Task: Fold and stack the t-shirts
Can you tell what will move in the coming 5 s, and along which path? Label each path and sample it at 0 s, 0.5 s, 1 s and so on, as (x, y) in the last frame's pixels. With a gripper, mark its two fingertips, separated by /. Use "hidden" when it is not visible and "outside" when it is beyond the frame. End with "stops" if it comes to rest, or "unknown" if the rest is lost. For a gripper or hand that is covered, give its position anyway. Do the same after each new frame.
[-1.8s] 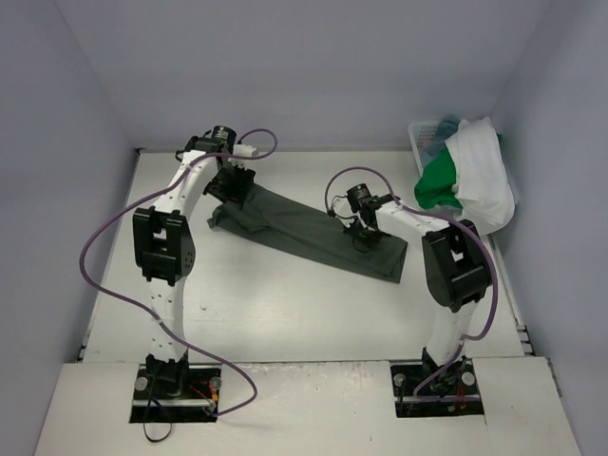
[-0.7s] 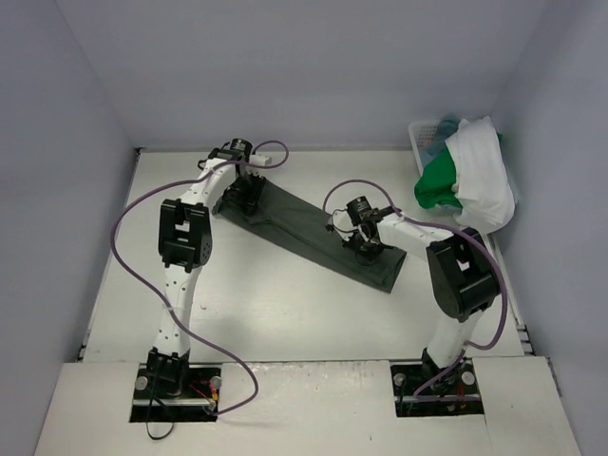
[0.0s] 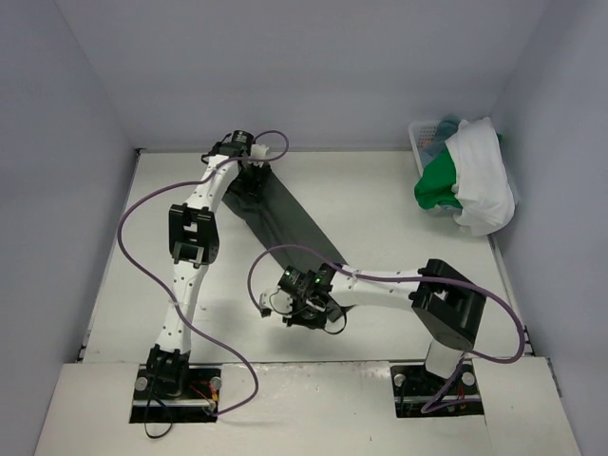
dark grey t-shirt: (291, 243) (293, 246) (295, 248) (295, 248) (290, 253) stops
robot's left gripper: (243, 197)/(258, 203) (243, 198)/(258, 205) (242, 202)/(256, 209) (246, 207)/(253, 211) (247, 206)/(255, 210) (256, 204)/(269, 213) (247, 184)/(266, 197) (226, 163)/(249, 177) (179, 195)/(207, 214) (182, 224)/(208, 241) (184, 226)/(210, 243)
robot's right gripper: (313, 327)/(313, 327) (315, 296)/(315, 296) (332, 266)/(332, 266) (332, 275)/(332, 275) (327, 289)/(327, 289) (314, 308)/(314, 307) (327, 286)/(329, 281) (331, 282)/(333, 274) (350, 313)/(348, 289) (344, 336)/(336, 313) (335, 344)/(328, 326)

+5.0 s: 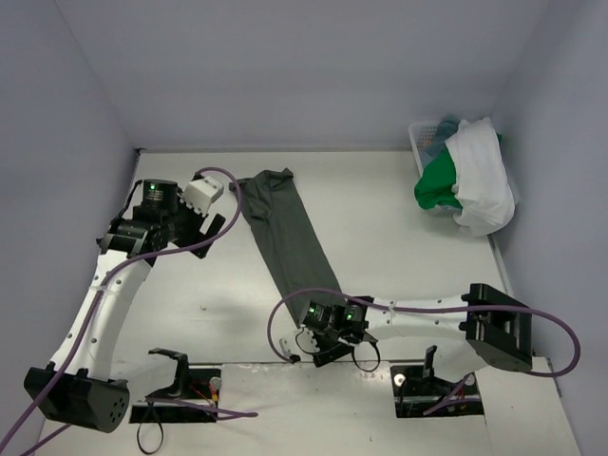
dark grey t-shirt: (291, 255) (291, 255) (291, 255) (291, 263) (288, 257) (287, 253) (286, 250) (285, 247) (285, 243) (284, 231) (284, 231)
robot's left gripper: (184, 226)/(210, 243) (189, 227)/(215, 243) (191, 227)/(216, 243) (191, 226)/(216, 243) (188, 226)/(214, 242) (190, 230)/(215, 246) (192, 231)/(218, 246) stops
robot's right gripper: (336, 344)/(328, 325) (325, 339)/(321, 326) (320, 334)/(320, 334) (323, 338)/(323, 338) (314, 315)/(314, 315) (299, 283)/(299, 283) (295, 255)/(295, 255) (284, 256)/(284, 254) (285, 252)/(283, 240) (285, 235)/(286, 220) (286, 212)/(289, 197)

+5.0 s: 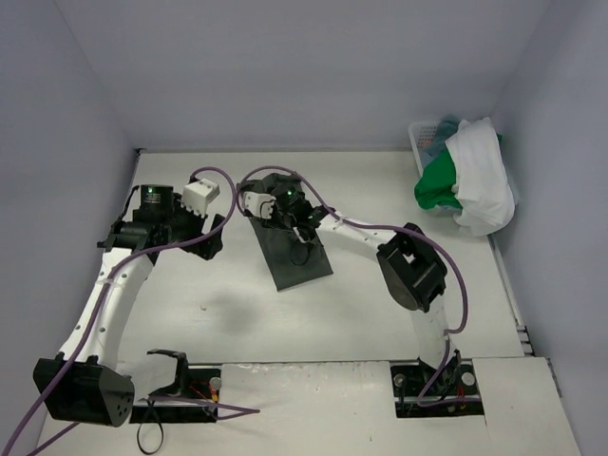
robot's right gripper: (286, 212)/(289, 197) (289, 209)/(289, 208) (297, 242)/(297, 242) (304, 266)/(304, 266) (302, 254)/(302, 254) (305, 235)/(305, 235) (304, 227)/(304, 227) (306, 216)/(316, 196) (318, 291)/(321, 264) (314, 281)/(316, 255) (299, 270)/(301, 245)

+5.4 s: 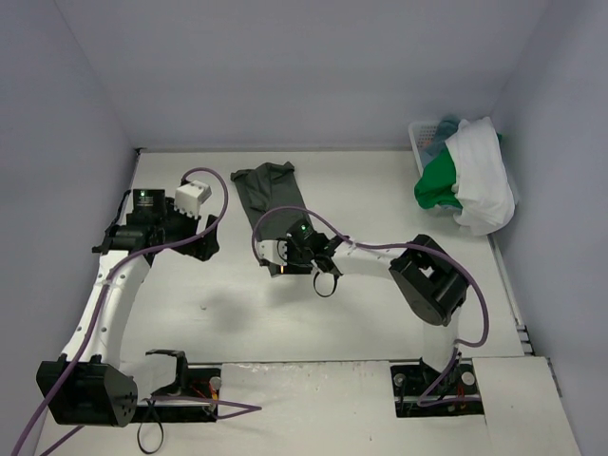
dark grey t-shirt: (275, 218) (285, 231) (292, 242) (299, 253) (305, 264) (303, 259) stops
robot's left gripper: (191, 238)/(216, 250) (193, 240)/(217, 250) (195, 238)/(219, 248) (263, 211)/(263, 211) (277, 234)/(277, 234) (281, 246)/(281, 246) (289, 255)/(289, 255) (297, 261)/(297, 261) (306, 273)/(306, 273) (286, 226)/(287, 227) (254, 217)/(256, 217)
robot's right gripper: (295, 265)/(295, 254) (311, 279)/(311, 279) (319, 291)/(319, 291) (319, 298)/(319, 298) (321, 292)/(321, 292) (311, 268)/(311, 268) (307, 252)/(307, 252) (308, 241)/(308, 241) (307, 235)/(307, 235) (302, 237)/(302, 237) (294, 234)/(294, 234)

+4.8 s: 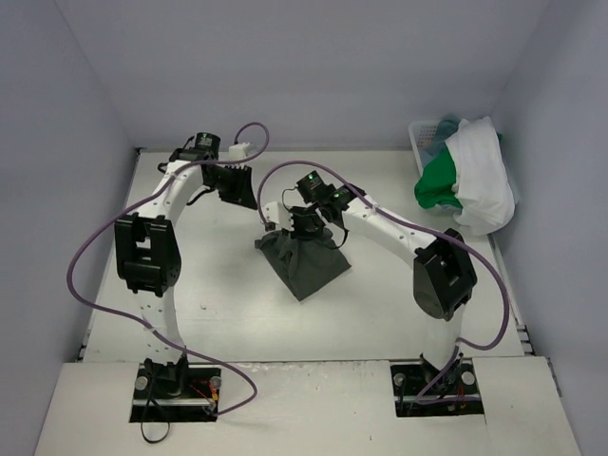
dark grey t-shirt: (304, 259) (299, 254) (295, 248) (295, 243) (295, 243) (295, 243) (296, 242) (301, 236) (305, 231) stops
robot's left gripper: (256, 211)/(257, 211) (255, 221)/(257, 222) (253, 224)/(254, 224) (251, 222)/(252, 223) (268, 233)/(268, 233) (265, 243)/(265, 243) (264, 239)/(264, 239) (270, 241)/(270, 241) (277, 238)/(277, 238) (264, 235)/(266, 235) (270, 246)/(274, 245)
robot's right gripper: (298, 237)/(298, 237) (283, 230)/(283, 230) (281, 235)/(283, 220) (286, 215)/(292, 201) (307, 198)/(307, 198) (303, 226)/(303, 226) (307, 221)/(307, 221) (319, 211)/(323, 206) (333, 188)/(333, 188) (311, 217)/(311, 217) (306, 228)/(306, 228)

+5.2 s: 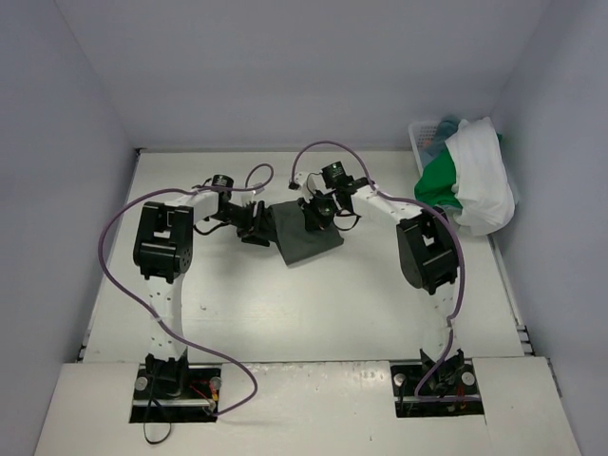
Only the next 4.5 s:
dark grey t-shirt: (306, 230) (306, 230) (307, 226) (314, 215) (318, 210) (318, 210) (317, 211) (318, 212) (308, 213) (264, 209)
robot's left gripper: (272, 247)/(278, 244) (279, 247)/(286, 242) (272, 242)/(282, 237) (255, 228)/(265, 223) (275, 213)/(285, 209) (290, 206)/(302, 202) (300, 206)/(311, 204) (310, 208)/(310, 208) (298, 209)/(298, 209) (256, 206)/(256, 206)
robot's right gripper: (306, 229)/(306, 229) (303, 233)/(303, 233) (305, 233)/(305, 233) (319, 216)/(319, 216) (317, 214)/(317, 214) (315, 214)/(315, 214) (315, 215)/(315, 215) (317, 216)/(317, 216) (328, 206)/(332, 204) (353, 195)/(356, 194)

